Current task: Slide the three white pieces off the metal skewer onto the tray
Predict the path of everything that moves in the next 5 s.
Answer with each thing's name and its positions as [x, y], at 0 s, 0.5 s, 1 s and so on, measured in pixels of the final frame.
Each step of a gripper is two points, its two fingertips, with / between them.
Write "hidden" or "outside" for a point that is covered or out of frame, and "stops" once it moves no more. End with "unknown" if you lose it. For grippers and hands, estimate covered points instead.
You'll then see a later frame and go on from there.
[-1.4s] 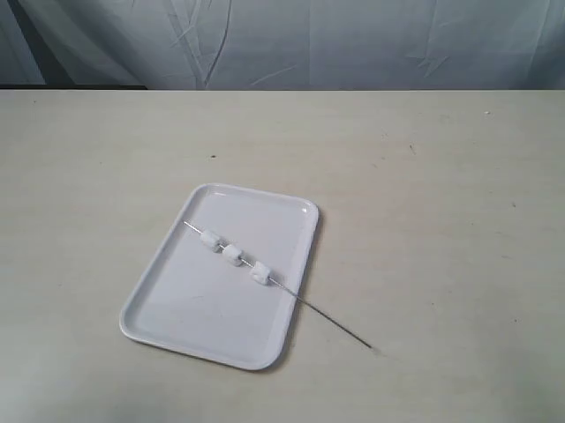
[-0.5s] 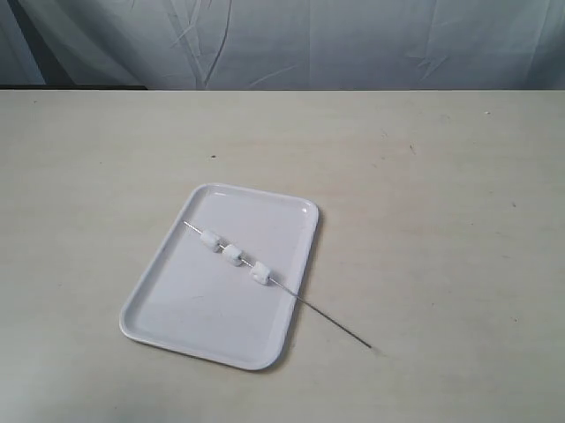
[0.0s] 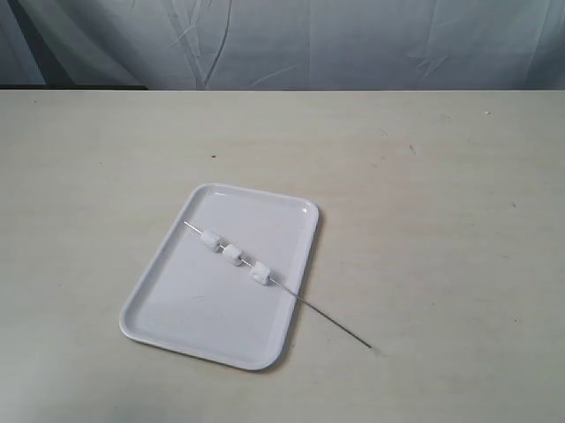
metal skewer: [278, 285] [278, 285] [278, 285] [278, 285] [278, 285] [278, 285] [284, 266] [292, 242] [289, 214] [286, 205] [279, 206]
white marshmallow piece: [210, 240] [210, 240] [210, 240] [210, 240] [210, 240] [210, 240] [209, 215] [207, 183] [201, 146] [197, 131] [202, 127]
white marshmallow piece: [232, 255] [232, 255] [232, 255] [232, 255] [232, 255] [232, 255] [234, 231] [235, 202] [231, 169] [228, 157] [229, 153]
white marshmallow piece: [260, 273] [260, 273] [260, 273] [260, 273] [260, 273] [260, 273] [265, 252] [270, 226] [266, 197] [263, 187] [258, 185]
robot's left gripper: outside outside outside outside outside outside outside outside outside outside [108, 283]/[108, 283]
robot's right gripper: outside outside outside [519, 128]/[526, 125] [345, 291]/[391, 254] [302, 343]/[334, 303] [324, 339]/[325, 338] [350, 305]/[351, 304] [341, 253]/[343, 252] [336, 261]/[337, 260] [317, 259]/[318, 258]

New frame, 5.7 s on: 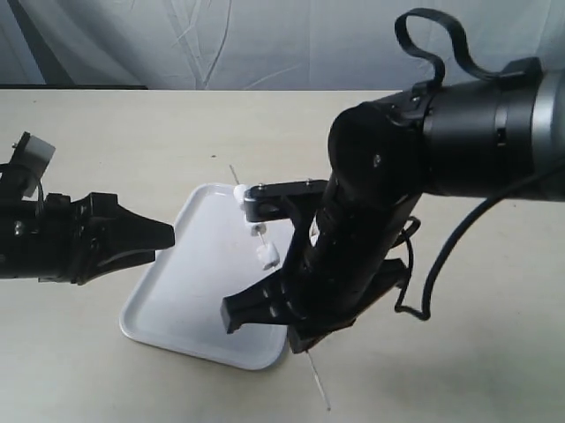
metal skewer: [280, 287] [222, 294] [198, 314] [185, 317] [210, 310] [235, 303] [242, 313] [238, 335] [243, 353] [272, 349] [252, 309]
white marshmallow piece: [243, 196] [204, 195] [182, 220] [171, 219] hidden hidden hidden hidden [217, 255] stops
white marshmallow piece: [255, 224] [210, 228] [188, 257] hidden hidden [234, 248] [228, 244] [217, 238] [208, 232] [205, 231] hidden
white marshmallow piece: [267, 256] [216, 263] [194, 293] [183, 305] [207, 295] [231, 286] [238, 297] [234, 323] [230, 344] hidden hidden
robot's left gripper: [155, 251]/[174, 235] [167, 239]/[183, 219] [172, 240]/[187, 219] [174, 237]/[182, 226] [180, 227]/[187, 217] [204, 253]/[218, 235] [215, 259]/[229, 242] [219, 252]/[226, 243] [208, 231]/[217, 223] [204, 238]/[219, 224] [217, 249]/[235, 230]
robot's right gripper: [293, 342]/[295, 341] [226, 359]/[228, 359] [206, 397]/[208, 396] [194, 412]/[196, 412] outside [285, 405]/[287, 405] [231, 388]/[233, 388] [231, 396]/[233, 395] outside outside [263, 393]/[265, 392]

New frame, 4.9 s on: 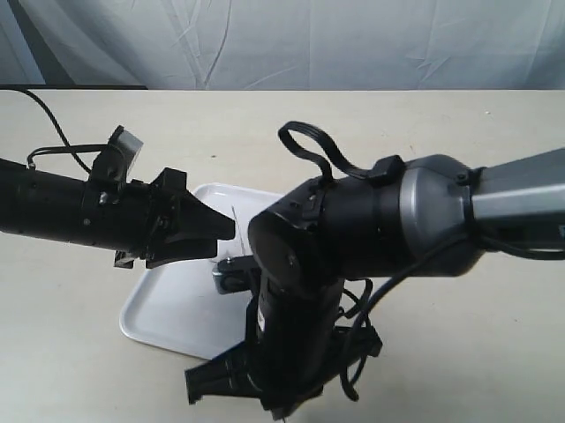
white tray: [221, 275] [221, 275] [221, 275] [221, 275] [221, 275] [221, 275] [220, 270] [215, 247] [212, 237] stops
metal skewer: [260, 317] [222, 274] [225, 285] [234, 330] hidden hidden [282, 308] [230, 292] [202, 236] [212, 236] [211, 264]
white marshmallow piece: [217, 255] hidden [217, 251] hidden hidden hidden [216, 242] [213, 221] hidden hidden hidden
white marshmallow piece: hidden [217, 249] [218, 251] [213, 244] hidden hidden [277, 297] hidden [260, 255] [257, 253] hidden
robot's left gripper: [218, 248]/[235, 228] [214, 252]/[232, 233] [218, 248]/[228, 238] [214, 239]/[224, 229] [205, 237]/[216, 227] [197, 239]/[214, 225] [148, 184]/[149, 183] [148, 192]/[148, 192] stops
robot's right gripper: [280, 415]/[282, 414] [227, 341]/[229, 340] [222, 342]/[224, 342] [260, 399]/[262, 399] outside outside [292, 380]/[293, 379] [259, 353]/[261, 352] [227, 291]/[228, 290] [234, 288]/[235, 287] [219, 305]/[246, 294]

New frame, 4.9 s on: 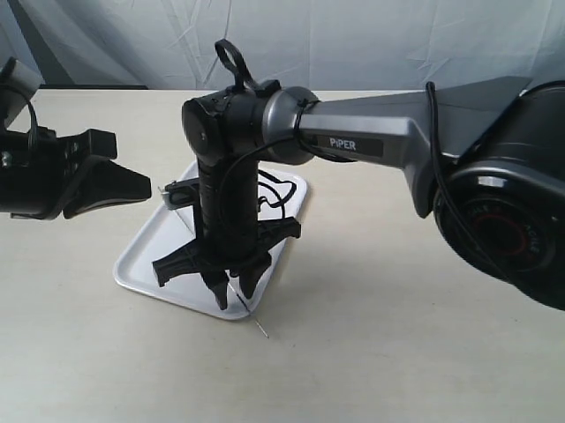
metal skewer: [214, 263] [200, 270] stops
robot's left gripper: [149, 189]/[149, 189] [146, 184]/[146, 184] [78, 138]/[79, 138] outside outside outside outside outside outside outside outside
robot's right gripper: [219, 305]/[245, 294] [207, 255]/[234, 243] [139, 117]/[183, 90] [329, 123]/[372, 87] [536, 207]/[536, 207] [563, 213]/[563, 213] outside outside outside outside outside

